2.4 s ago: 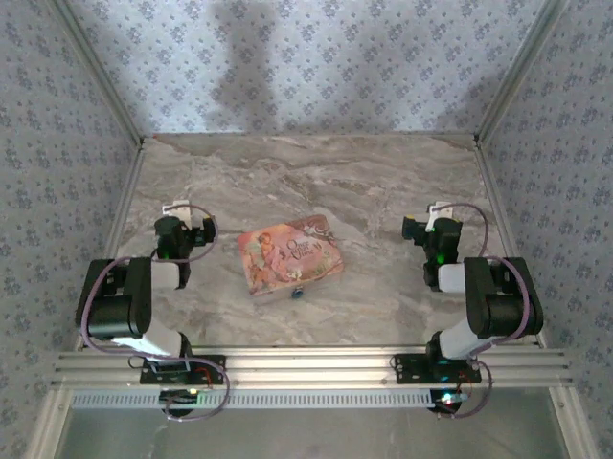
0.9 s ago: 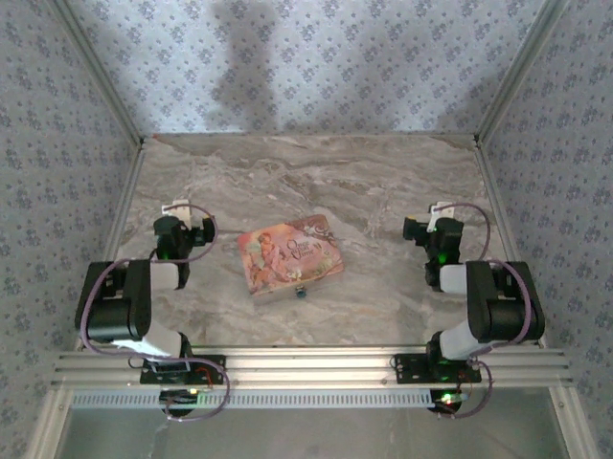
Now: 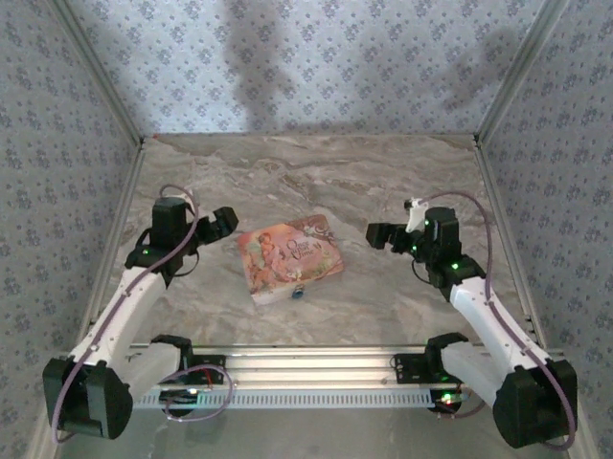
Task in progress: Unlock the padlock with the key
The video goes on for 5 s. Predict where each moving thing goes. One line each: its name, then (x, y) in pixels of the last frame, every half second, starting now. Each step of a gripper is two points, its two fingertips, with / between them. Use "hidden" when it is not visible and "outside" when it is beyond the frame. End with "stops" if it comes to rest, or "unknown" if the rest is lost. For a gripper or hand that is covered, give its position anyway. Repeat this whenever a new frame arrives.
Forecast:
pink storybook box: (290, 258) (293, 257) (295, 256) (294, 242) (300, 232) stops
small blue padlock: (298, 292) (300, 291) (301, 290) (296, 275) (293, 262) stops
robot's left gripper: (204, 227)/(231, 215) (227, 261)/(254, 247) (250, 275)/(275, 260) (251, 249)/(277, 236) (258, 220)/(284, 210) (245, 202)/(273, 192) (262, 227)/(290, 221) (264, 226)/(292, 221) (263, 226)/(291, 222) (262, 227)/(291, 222) (272, 222)/(298, 214)
robot's right gripper: (370, 226)/(398, 226) (343, 258)/(368, 256) (322, 268)/(346, 265) (317, 259)/(340, 257) (320, 256)/(343, 256) (368, 244)/(386, 246) (378, 247)/(392, 248) (381, 250)/(390, 250) (384, 252)/(388, 252) (386, 250)/(386, 250) (377, 238)/(377, 238)

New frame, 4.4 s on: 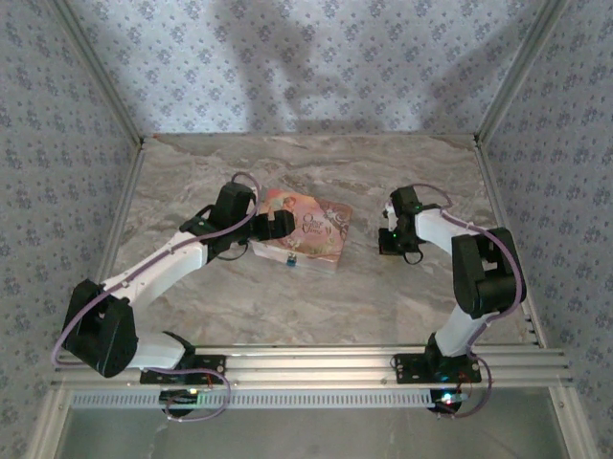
small silver key: (374, 229) hidden hidden (343, 228) (342, 228) (342, 228) (341, 227) (336, 224) (332, 222) stops
robot's left gripper: (263, 227)/(291, 222) (268, 224)/(294, 217) (295, 215)/(316, 210) (319, 217)/(334, 215) (337, 221)/(346, 220) (340, 222)/(344, 221) (337, 220)/(337, 220) (328, 213)/(329, 213) stops
robot's right gripper: (386, 251)/(386, 251) (380, 241)/(381, 241) (364, 229)/(365, 229) (347, 233)/(347, 233) (342, 235)/(343, 234) (342, 235)/(342, 234) (344, 233)/(349, 230) (340, 230)/(349, 223) (332, 227)/(338, 222) (330, 227)/(333, 223) (331, 226)/(332, 225)

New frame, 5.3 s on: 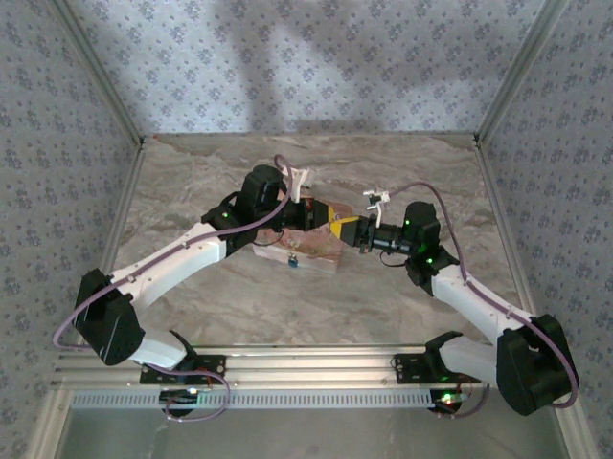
small silver key: (330, 221) (329, 228) (325, 229) (313, 228) (306, 228) stops
robot's left gripper: (332, 214)/(333, 214) (323, 212)/(334, 212) (273, 226)/(298, 228) (245, 254)/(276, 254) (267, 259)/(291, 260) (278, 264)/(299, 266) (285, 264)/(304, 269) (290, 265)/(307, 270) (292, 264)/(305, 268) (292, 263)/(301, 265) (294, 263)/(300, 264)
robot's right gripper: (331, 226)/(332, 226) (333, 230)/(334, 230) (330, 229)/(331, 229) (317, 228)/(318, 228) (311, 232)/(312, 232) stops

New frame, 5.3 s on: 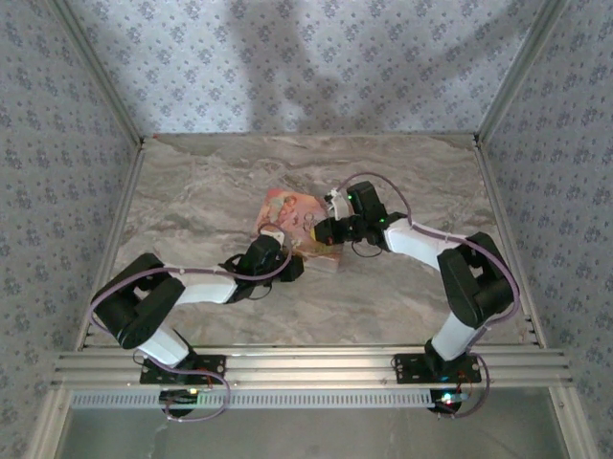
small silver key: (307, 231) (318, 247) (328, 263) (322, 269) (319, 266) (317, 260) (317, 258) stops
robot's left gripper: (296, 263)/(302, 263) (304, 259)/(309, 257) (306, 257)/(311, 255) stops
robot's right gripper: (313, 234)/(313, 234) (328, 235)/(329, 235) (333, 266)/(333, 266) (326, 274)/(327, 273) (323, 270)/(324, 270) (321, 265)/(322, 265) (321, 262)/(322, 262) stops

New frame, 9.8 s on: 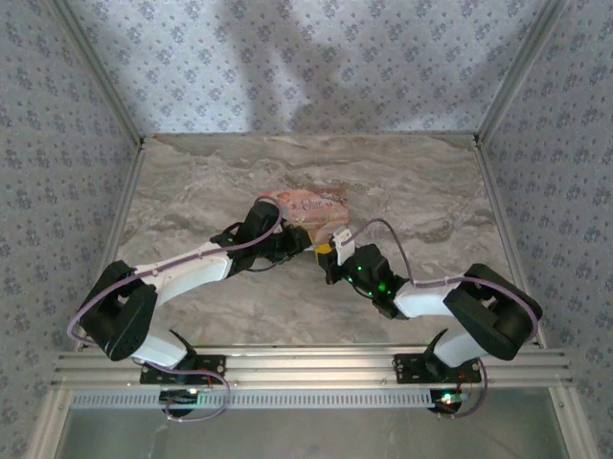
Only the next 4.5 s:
small blue padlock: (311, 240) (311, 239) (312, 238) (313, 241) (315, 253) (313, 258) (309, 258) stops
small silver key: (313, 247) (312, 244) (314, 242) (314, 243) (316, 255) (315, 259) (313, 260) stops
robot's left gripper: (307, 246)/(311, 243) (308, 245)/(312, 242) (309, 243)/(313, 240) (309, 242)/(314, 239) (311, 257)/(316, 254) (308, 262)/(318, 256) (291, 264)/(306, 251) (296, 264)/(305, 252) (301, 259)/(307, 250) (302, 259)/(309, 243)
robot's right gripper: (316, 249)/(317, 249) (315, 246)/(315, 246) (316, 244)/(317, 244) (316, 243)/(316, 242) (318, 259)/(319, 259) (316, 264)/(317, 264) (316, 264)/(317, 264) (312, 262)/(312, 261) stops

